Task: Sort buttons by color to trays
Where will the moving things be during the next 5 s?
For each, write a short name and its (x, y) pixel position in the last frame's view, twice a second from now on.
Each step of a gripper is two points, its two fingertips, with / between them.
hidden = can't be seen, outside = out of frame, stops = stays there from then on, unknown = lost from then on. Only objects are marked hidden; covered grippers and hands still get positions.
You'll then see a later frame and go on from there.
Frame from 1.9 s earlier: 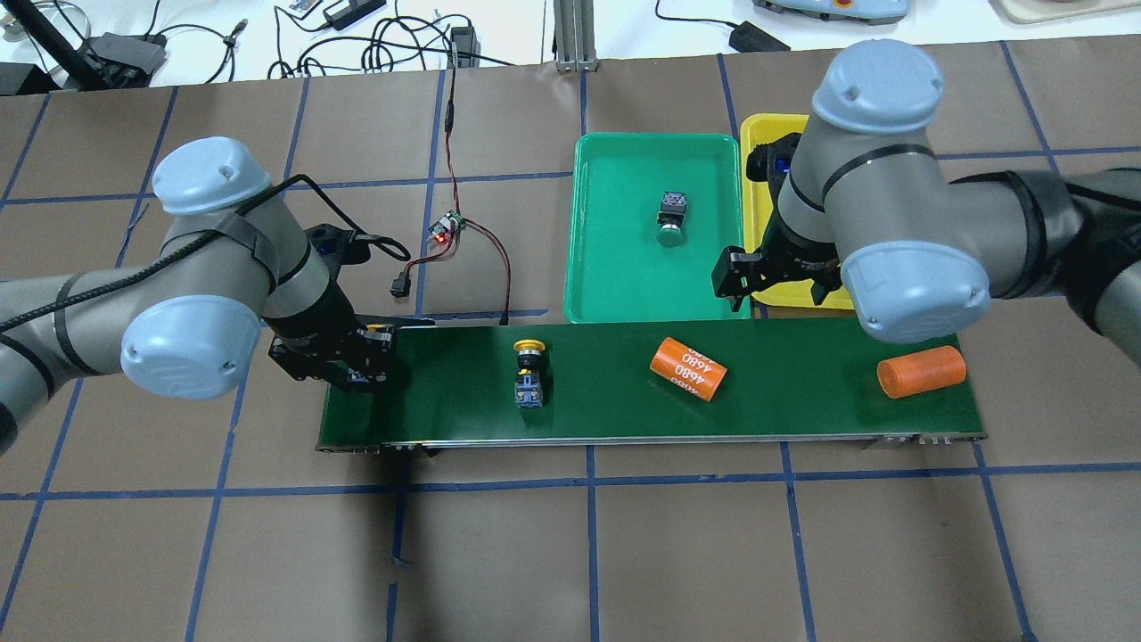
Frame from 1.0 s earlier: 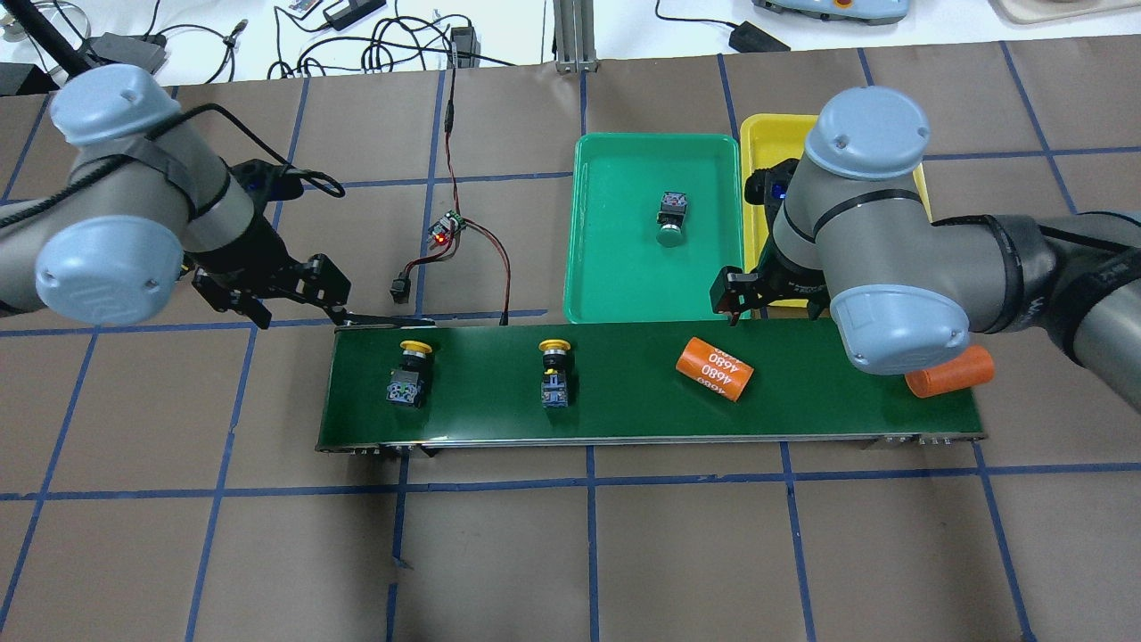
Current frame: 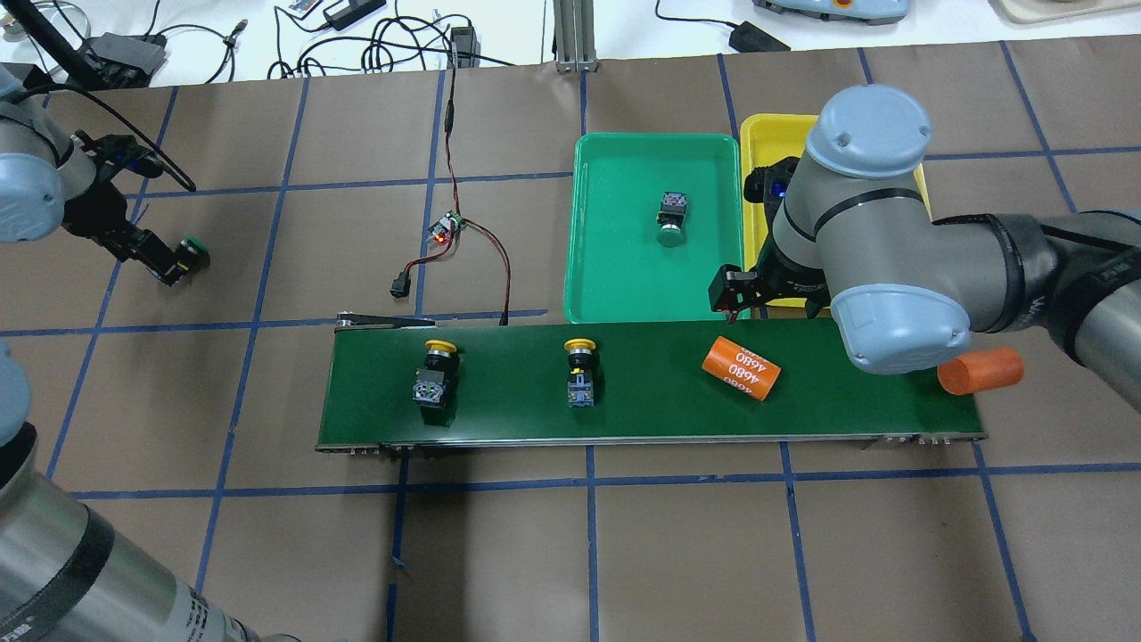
yellow push button: (581, 373) (594, 373) (608, 372) (621, 372) (635, 371) (647, 371) (659, 371) (671, 371) (684, 371) (697, 371) (708, 370)
yellow push button: (435, 374) (448, 373) (461, 372) (474, 372) (487, 371) (499, 371) (511, 371) (523, 371) (536, 370) (550, 369) (562, 369)
green push button: (180, 260) (180, 260) (182, 262) (186, 264) (199, 271) (271, 307) (342, 342) (365, 359) (387, 366) (405, 366) (418, 366)
orange cylinder marked 4680: (742, 367) (756, 367) (770, 367) (784, 366) (797, 366) (808, 366) (820, 367) hidden hidden (858, 376) (873, 376)
plain orange cylinder: (981, 371) (1018, 362) (1032, 358) stops
robot's left gripper: (128, 258)/(173, 278) (147, 262)/(180, 290) (145, 251)/(175, 283) (154, 251)/(184, 283) (176, 274)/(193, 285) (238, 290)/(264, 294) (335, 356)/(365, 353) (367, 394)/(398, 389) (359, 373)/(410, 366) (329, 311)/(402, 305) (257, 203)/(347, 198)
robot's right gripper: (733, 314)/(806, 310) (732, 314)/(805, 312) (731, 314)/(805, 312) (731, 316)/(805, 314) (731, 316)/(804, 314) (731, 317)/(804, 315) (724, 320)/(797, 318) (697, 332)/(771, 332) (685, 339)/(759, 339) (684, 344)/(756, 344) (683, 350)/(755, 350)

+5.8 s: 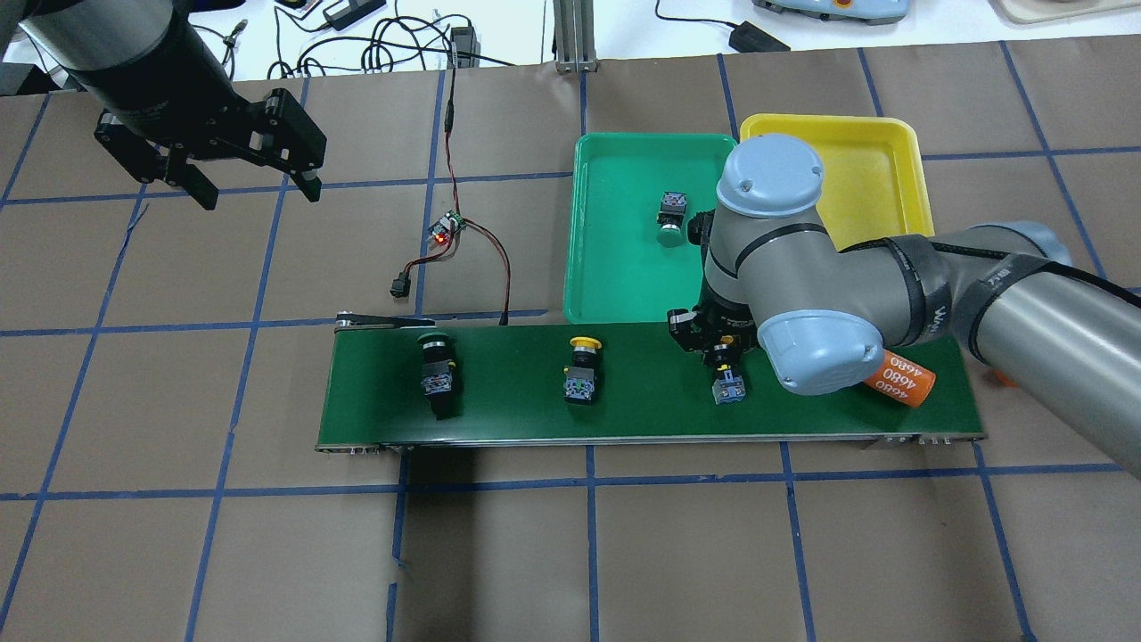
yellow push button: (726, 369) (730, 330) (759, 218) (798, 204) (837, 189) (834, 196) (829, 201) (829, 200) (829, 200) hidden hidden
yellow push button: (581, 369) (596, 369) (607, 369) (619, 368) (631, 367) (644, 367) (657, 367) (670, 367) (683, 367) (696, 367) (709, 367)
green push button: (437, 366) (450, 364) (463, 364) (474, 364) (485, 364) (498, 363) (511, 362) (524, 362) (537, 362) (548, 362) (561, 362)
orange cylinder marked 4680: (897, 376) (909, 374) (919, 373) (931, 372) (943, 371) (957, 370) (985, 373) (1030, 399) (1081, 452) (1085, 463) (1080, 452)
plain orange cylinder: (1032, 358) (1032, 358) (1032, 358) hidden hidden hidden (1033, 358) (1037, 360) (1045, 367) (1049, 370) (1052, 373)
robot's left gripper: (220, 201)/(315, 193) (223, 218)/(318, 213) (232, 201)/(323, 198) (237, 203)/(327, 193) (242, 204)/(332, 193) stops
robot's right gripper: (705, 355)/(735, 354) (708, 322)/(733, 322) (748, 201)/(771, 203) (810, 171)/(832, 172) (826, 177)/(848, 177) (818, 176)/(865, 175) (834, 190)/(908, 187) (832, 285)/(911, 282) (818, 299)/(896, 297) (735, 319)/(813, 318) (719, 330)/(795, 329)

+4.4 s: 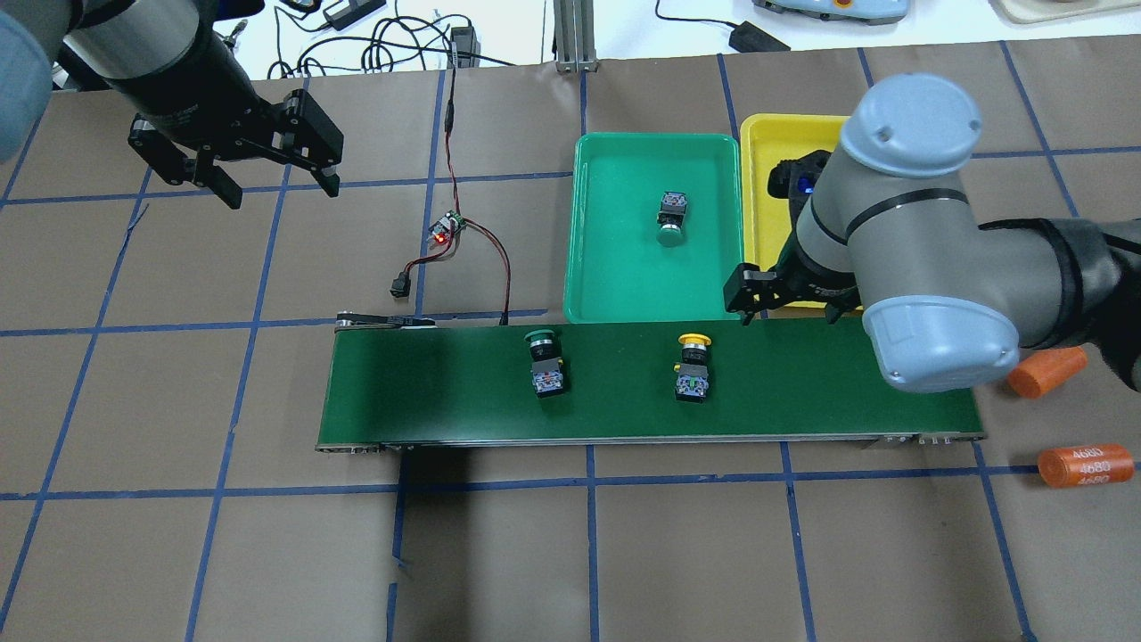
yellow push button: (693, 367) (706, 367) (720, 367) (734, 366) (743, 365) (758, 330) (792, 244) (811, 205) (797, 223) stops
green push button: (546, 362) (558, 362) (573, 362) (586, 362) (596, 362) (613, 360) (627, 360) (638, 360) (651, 360) (663, 360) (674, 360)
orange cylinder marked 4680: (1086, 465) (1081, 454) (1074, 441) (1066, 421) (1066, 422) (1066, 424) (1066, 423) hidden hidden (1066, 423) (1066, 423)
robot's right gripper: (750, 314)/(828, 314) (720, 327)/(798, 326) (710, 345)/(782, 343) (710, 349)/(777, 347) (725, 348)/(761, 347) (735, 328)/(759, 328) (786, 213)/(809, 213) (802, 187)/(824, 186) (799, 182)/(856, 181) (813, 237)/(889, 233) (803, 302)/(876, 298)

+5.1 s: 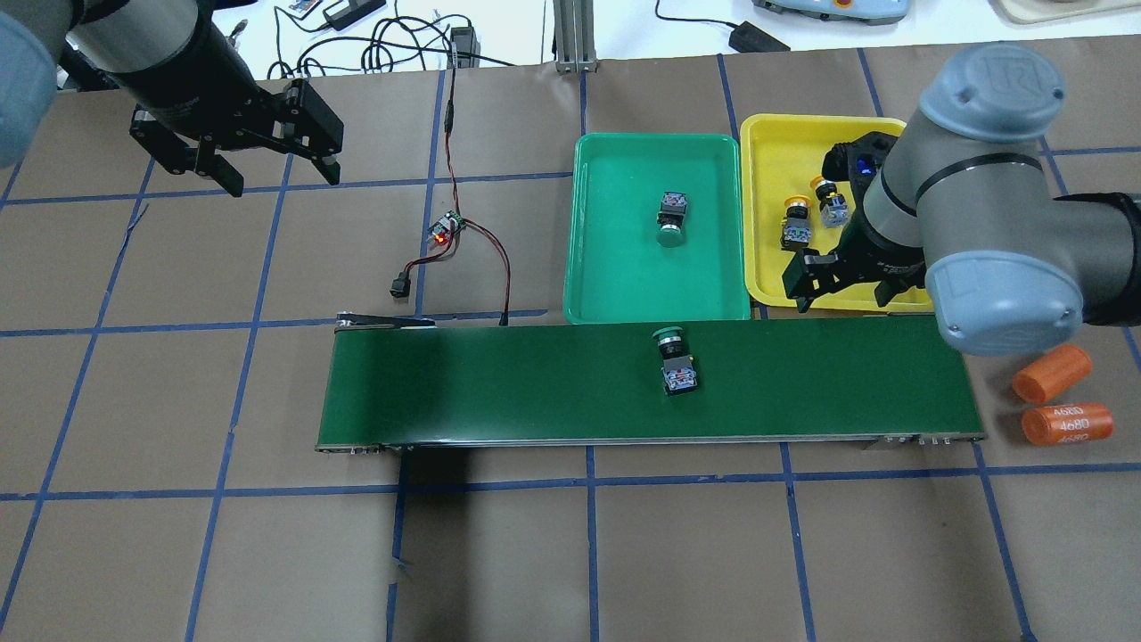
green push button: (676, 360) (690, 359) (705, 358) (719, 358) (732, 358) (746, 358) (761, 358) (776, 358) (781, 334) (778, 291) (721, 231)
robot's right gripper: (801, 304)/(875, 300) (800, 309)/(873, 305) (799, 310)/(873, 305) (799, 310)/(873, 306) (791, 330)/(864, 326) (758, 346)/(830, 344) (753, 356)/(824, 353) (753, 372)/(815, 369) (767, 372)/(797, 370) (761, 310)/(792, 309) (701, 234)/(729, 233)

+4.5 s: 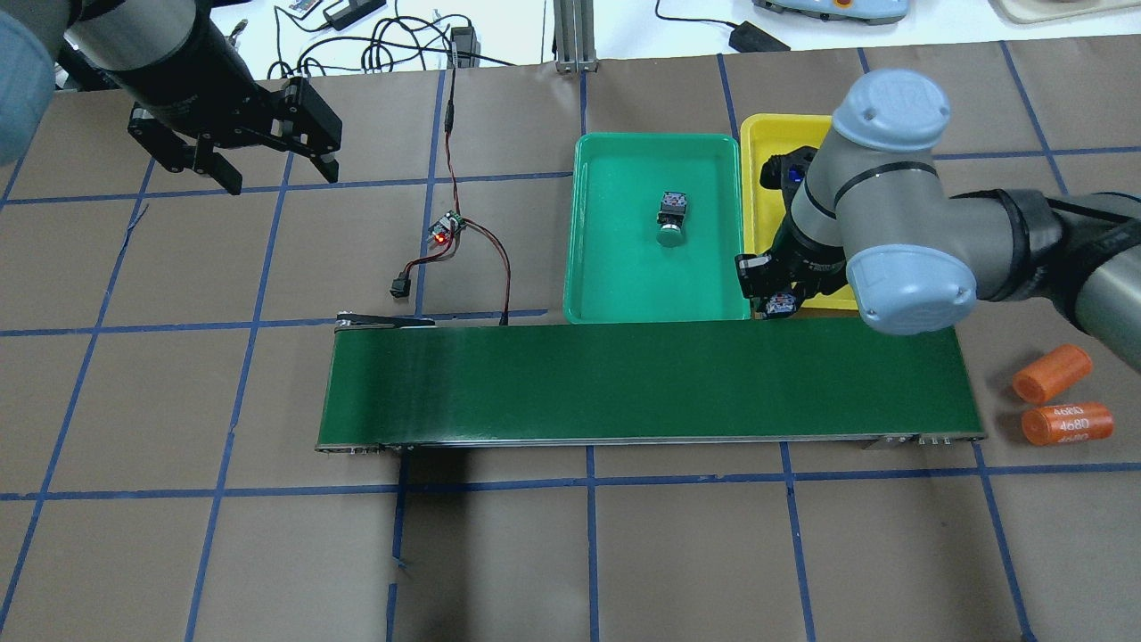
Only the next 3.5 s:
green push button: (777, 287) (716, 226) (697, 239) stops
robot's left gripper: (244, 187)/(332, 175) (242, 187)/(330, 175) (235, 185)/(323, 172) (233, 182)/(322, 168) (234, 184)/(323, 171) (230, 178)/(320, 166) (223, 171)/(315, 158) (232, 187)/(322, 175)
robot's right gripper: (759, 302)/(789, 301) (697, 233)/(725, 232) (682, 219)/(744, 214) (717, 171)/(799, 168) (754, 156)/(848, 154) (757, 142)/(850, 135) stops

